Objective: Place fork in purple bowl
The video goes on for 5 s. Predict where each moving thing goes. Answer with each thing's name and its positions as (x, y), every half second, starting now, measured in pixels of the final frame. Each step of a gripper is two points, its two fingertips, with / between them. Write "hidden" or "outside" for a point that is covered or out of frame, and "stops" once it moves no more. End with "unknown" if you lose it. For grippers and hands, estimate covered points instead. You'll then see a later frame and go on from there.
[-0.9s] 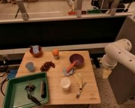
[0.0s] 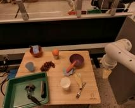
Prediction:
robot's right gripper: (105, 78)/(101, 63) (105, 78)/(101, 63) (104, 79)/(98, 64) (103, 80)/(96, 64) (102, 81)/(94, 66) (100, 83)/(91, 68) (98, 84)/(89, 69) (97, 85)/(86, 71) (95, 87)/(84, 73) (94, 89)/(83, 75) (93, 90)/(82, 77)

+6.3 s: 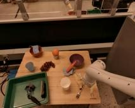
metal fork: (81, 91) (81, 91) (82, 91) (82, 91) (83, 91) (84, 91) (84, 90) (84, 87) (84, 84) (83, 82) (83, 79)
robot's right gripper: (90, 93)/(78, 81) (87, 95)/(75, 84) (86, 99)/(74, 89) (86, 99)/(75, 91) (83, 96)/(79, 93) (84, 95)/(80, 92) (83, 94)/(82, 93) (85, 92)/(84, 91) (85, 89)/(85, 88) (85, 84)/(84, 84) (84, 81)/(83, 81)

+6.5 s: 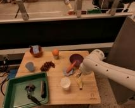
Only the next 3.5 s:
metal fork: (83, 70) (83, 69) (83, 66) (83, 64) (82, 61) (81, 59) (80, 57) (78, 56)
robot's right gripper: (82, 74)/(81, 73) (81, 73)/(81, 73) (82, 68)/(82, 68) (83, 66)/(82, 66) (81, 63)/(80, 63) (80, 60)/(80, 60) (81, 61)/(76, 58) (83, 60)/(71, 57)

